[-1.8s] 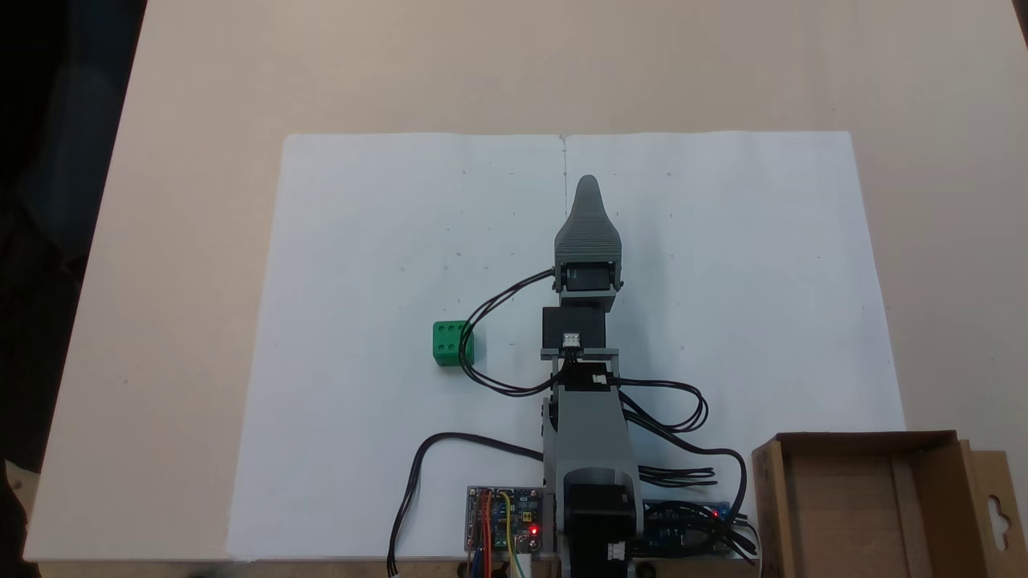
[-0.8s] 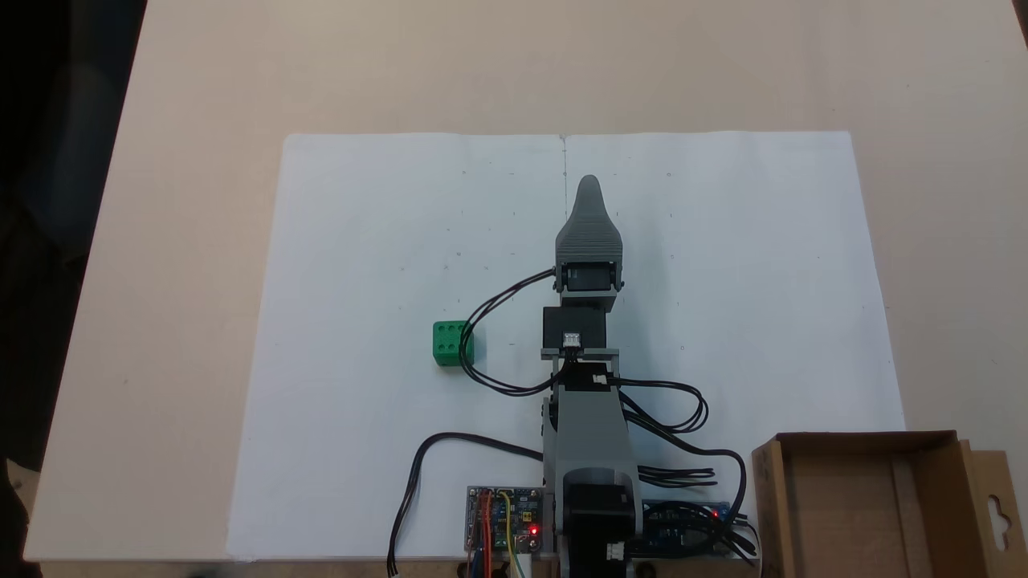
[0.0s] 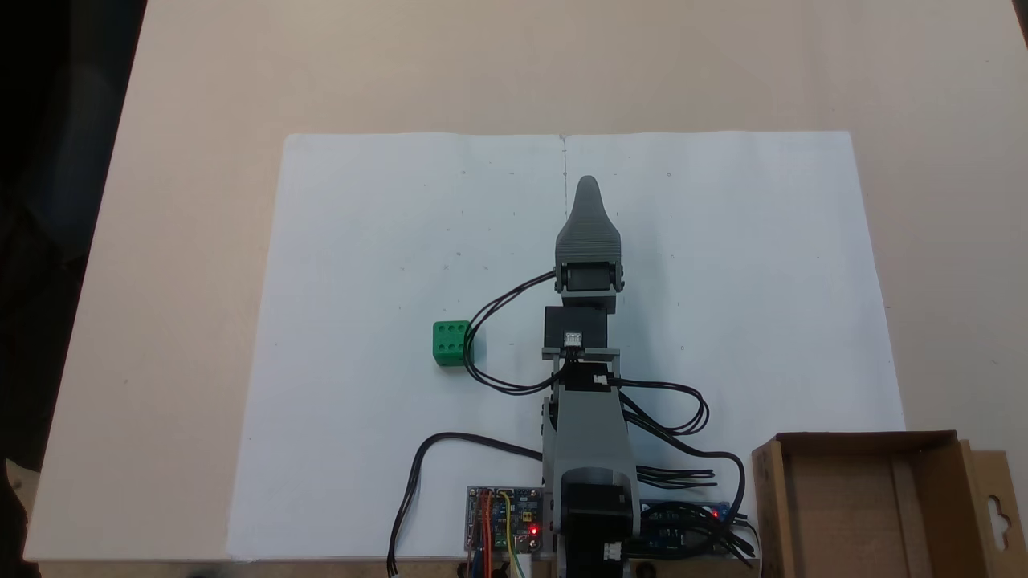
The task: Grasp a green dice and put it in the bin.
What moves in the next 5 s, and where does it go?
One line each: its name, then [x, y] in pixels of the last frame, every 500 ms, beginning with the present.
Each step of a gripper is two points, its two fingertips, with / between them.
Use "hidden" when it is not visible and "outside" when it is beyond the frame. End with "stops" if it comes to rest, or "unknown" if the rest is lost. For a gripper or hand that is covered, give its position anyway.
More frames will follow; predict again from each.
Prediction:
gray robot gripper: [588, 178]/[586, 194] [590, 185]/[587, 214] [592, 192]/[588, 234] [574, 210]/[572, 258] [543, 235]/[544, 285] [512, 261]/[517, 312] [500, 283]/[505, 334] [500, 302]/[504, 353] [501, 320]/[504, 369] [503, 323]/[506, 373] [487, 312]/[490, 362]

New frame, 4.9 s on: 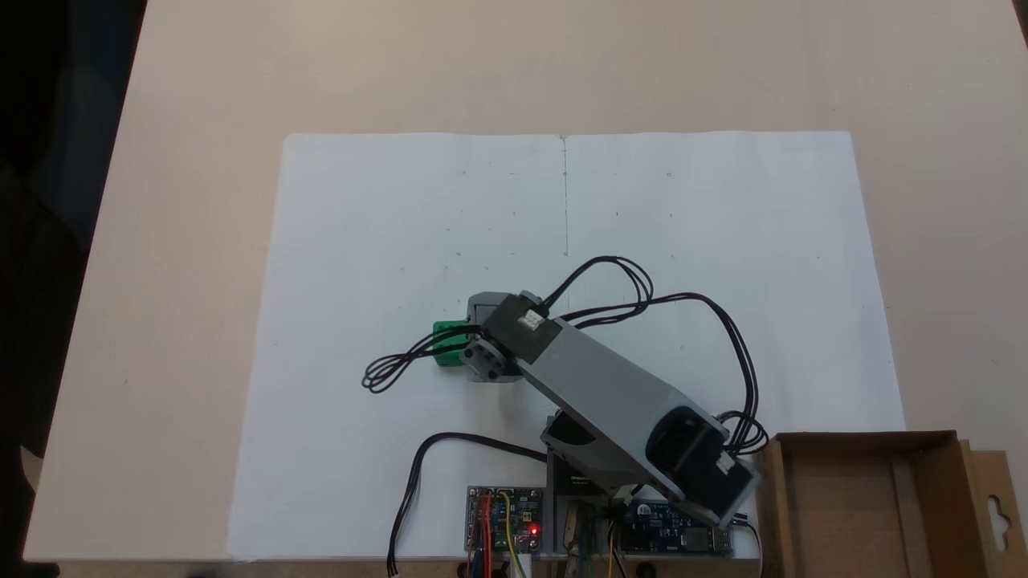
gray robot gripper: [491, 313]/[495, 363] [467, 310]/[472, 358] [448, 308]/[453, 356] [450, 314]/[457, 363] [459, 320]/[464, 368] [458, 325]/[464, 371] [459, 328]/[466, 374] [461, 331]/[469, 377] [450, 322]/[458, 368] stops

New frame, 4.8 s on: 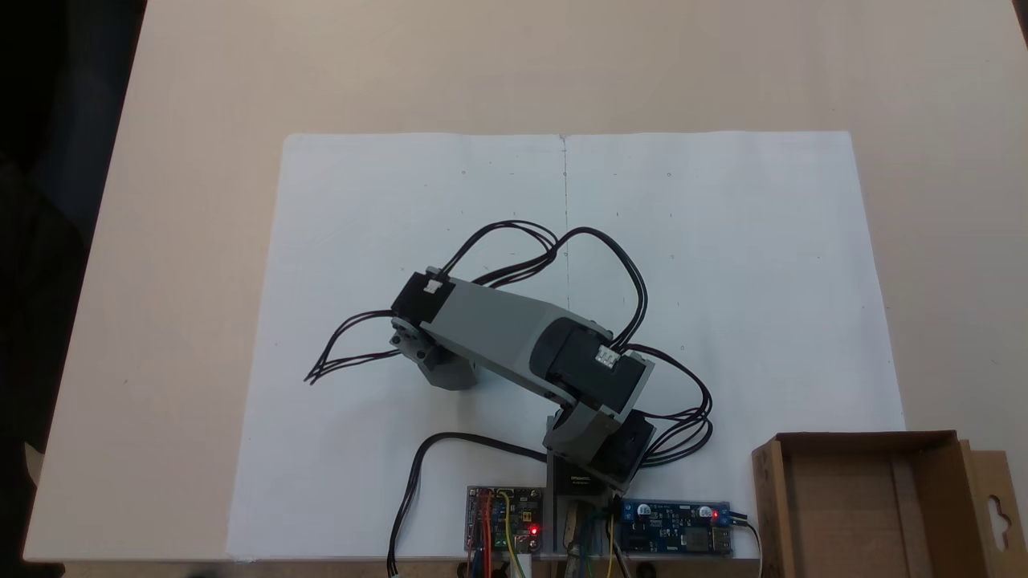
gray robot gripper: [451, 324]/[459, 369] [450, 324]/[458, 368] [451, 329]/[458, 366] [451, 330]/[458, 365] [478, 292]/[486, 325] [608, 221]/[597, 250] [758, 295]/[734, 313] [905, 406]/[873, 412] [932, 489]/[888, 488] [975, 450]/[925, 452] [862, 338]/[826, 351]

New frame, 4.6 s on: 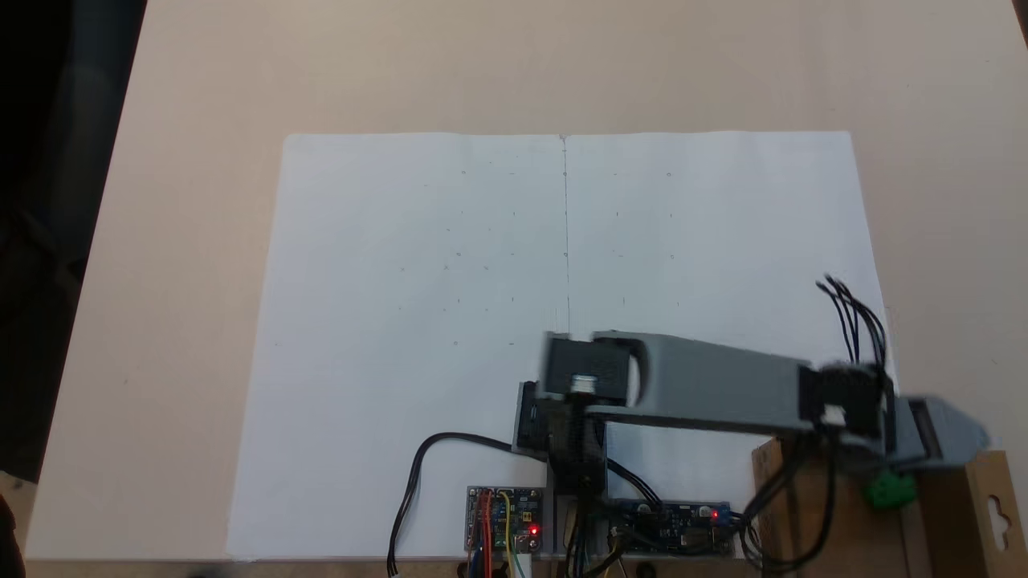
gray robot gripper: [986, 437]/[935, 440] [831, 313]/[798, 329] [675, 190]/[662, 219] [591, 146]/[588, 182] [605, 197]/[599, 231] [607, 199]/[598, 227] [611, 183]/[597, 203] [602, 176]/[591, 193] [584, 175]/[584, 193] stops

